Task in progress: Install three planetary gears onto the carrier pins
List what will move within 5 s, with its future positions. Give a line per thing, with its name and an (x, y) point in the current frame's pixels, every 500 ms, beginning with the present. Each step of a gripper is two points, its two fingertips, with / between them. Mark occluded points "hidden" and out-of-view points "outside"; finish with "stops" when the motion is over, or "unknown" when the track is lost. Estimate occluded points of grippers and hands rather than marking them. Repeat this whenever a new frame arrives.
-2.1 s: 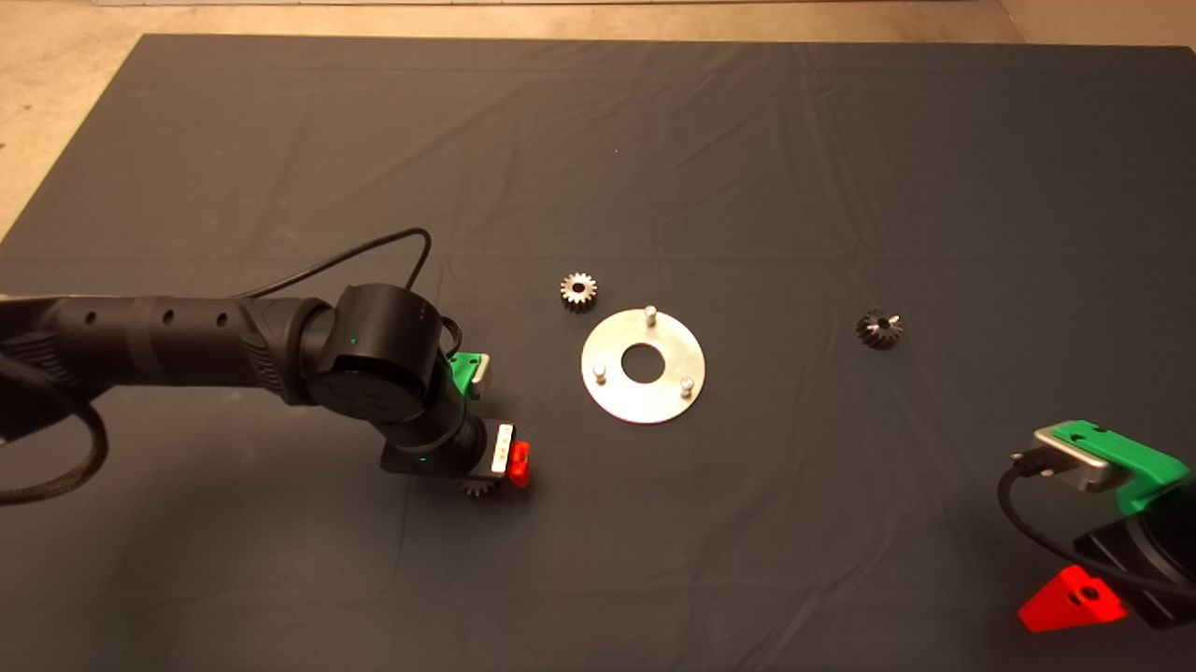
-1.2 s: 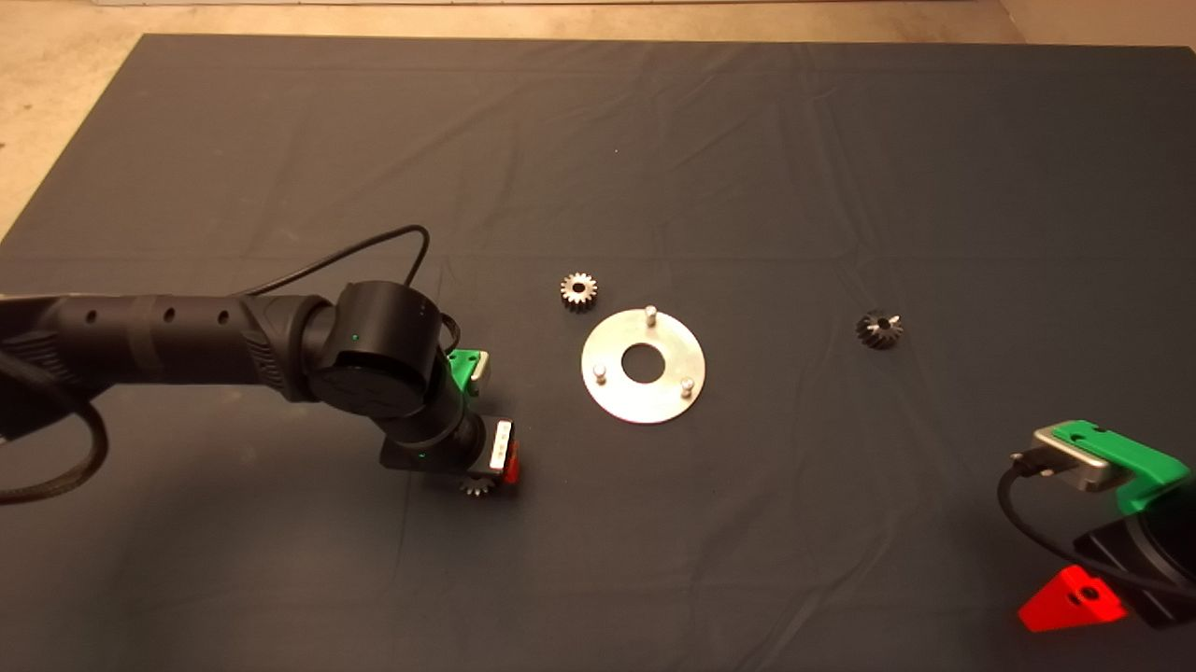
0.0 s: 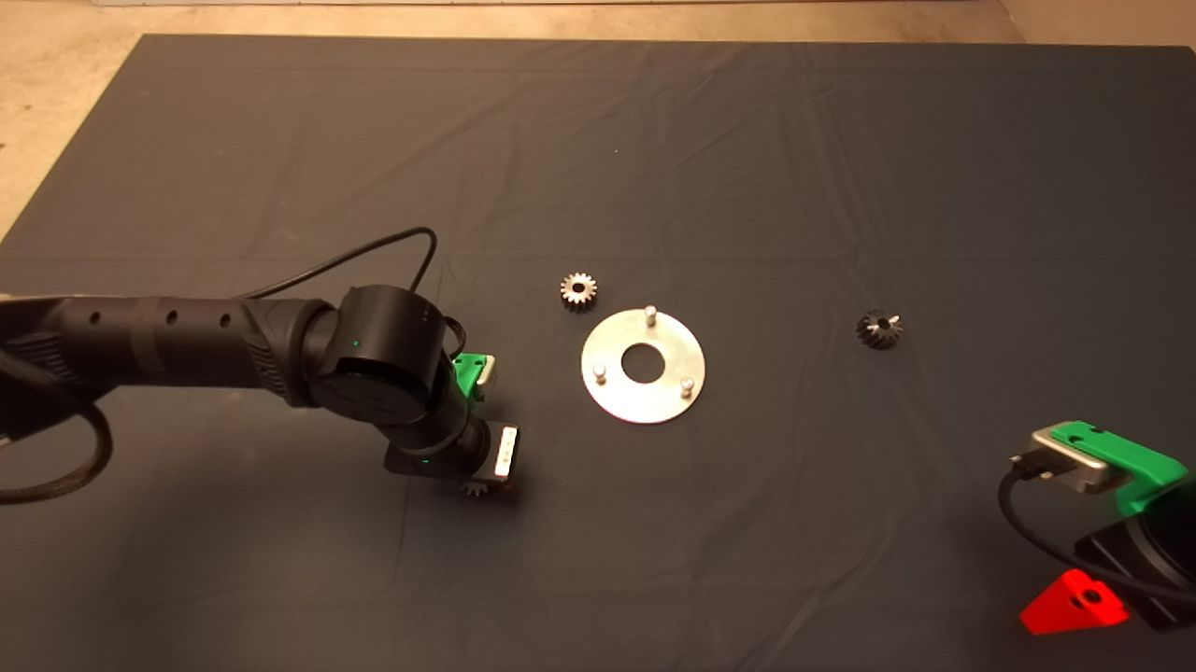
small metal gear: (478, 478) (478, 478) (478, 480) (480, 480) (480, 480) (495, 430) (510, 381) (546, 366) (579, 364) stops
robot's left gripper: (450, 477)/(503, 480) (463, 478)/(506, 481) (466, 481)/(501, 483) (468, 482)/(499, 484) (469, 480)/(498, 482) (501, 442)/(528, 444) (504, 385)/(531, 385) (543, 371)/(571, 372) (569, 369)/(597, 371) (576, 363)/(604, 365) (575, 360)/(602, 362)

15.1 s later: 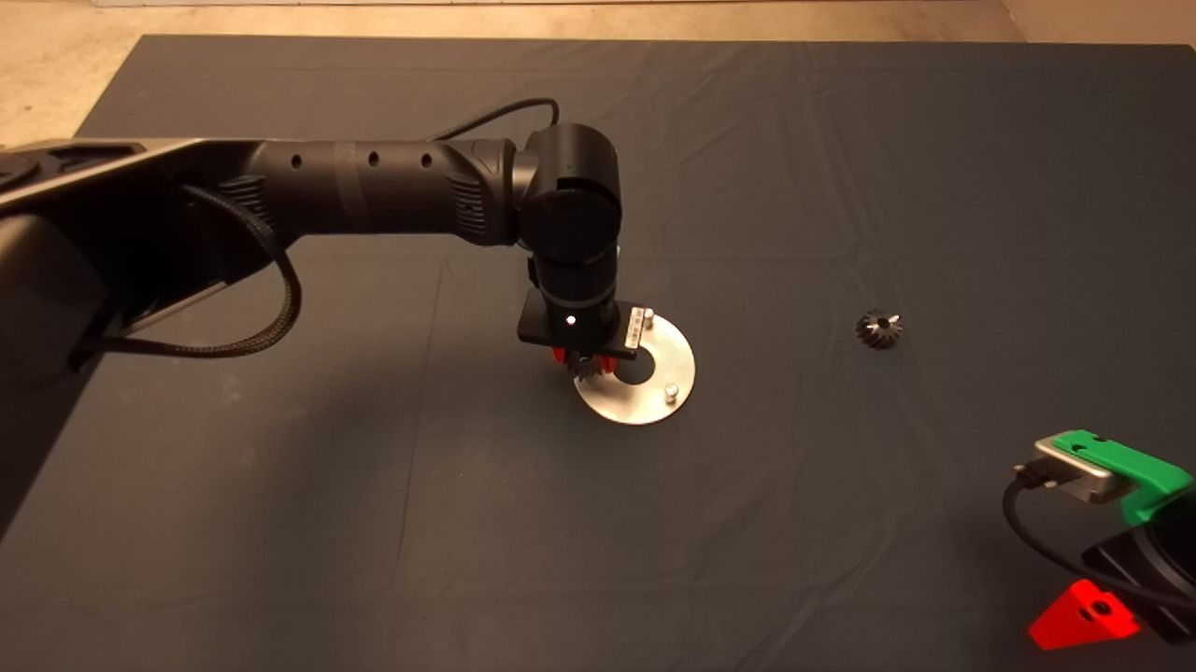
small metal gear: (585, 364) (585, 364) (584, 364) (582, 364) (580, 364) (578, 363) (571, 360) (561, 358) (563, 361) (575, 362) (574, 358)
robot's left gripper: (574, 364)/(600, 367) (573, 364)/(599, 367) (572, 363)/(598, 367) (571, 364)/(597, 367) (569, 363)/(594, 366) (568, 364)/(594, 367) (565, 362)/(590, 365) (548, 360)/(573, 363) (562, 365)/(587, 369) stops

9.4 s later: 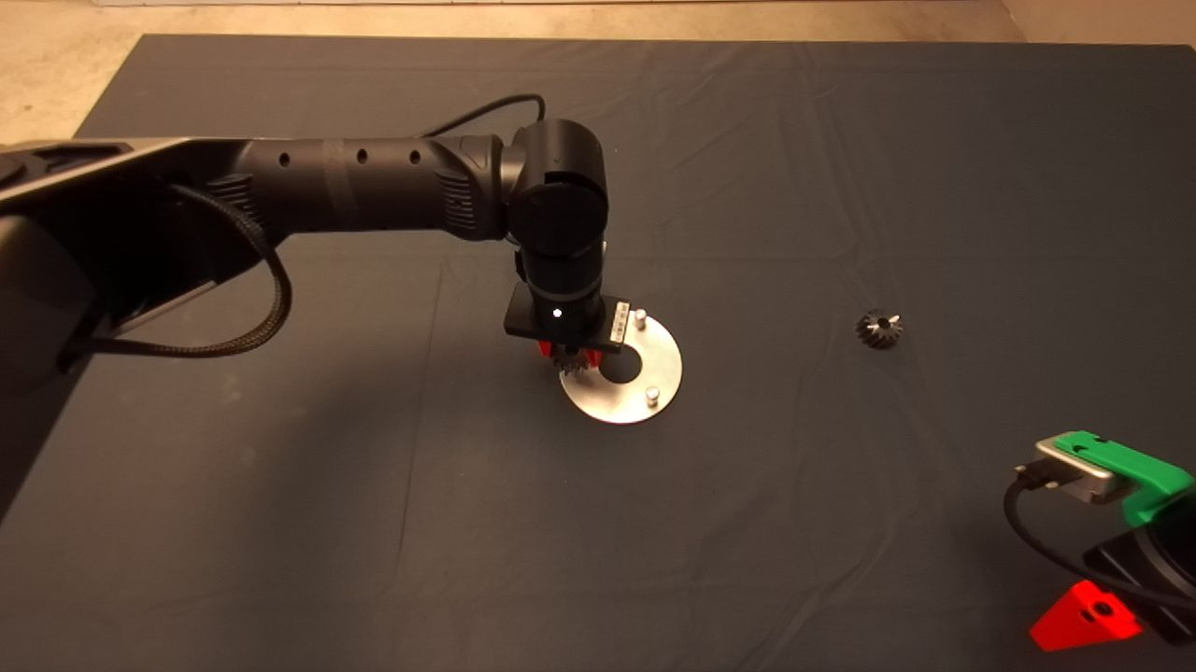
robot's left gripper: (562, 358)/(586, 361) (555, 357)/(586, 361) (553, 359)/(592, 365) (547, 308)/(597, 316) (540, 289)/(599, 296) (540, 270)/(601, 277) (538, 259)/(598, 265) (533, 273)/(591, 276) (555, 307)/(613, 314) (569, 299)/(627, 304) (567, 300)/(624, 307)

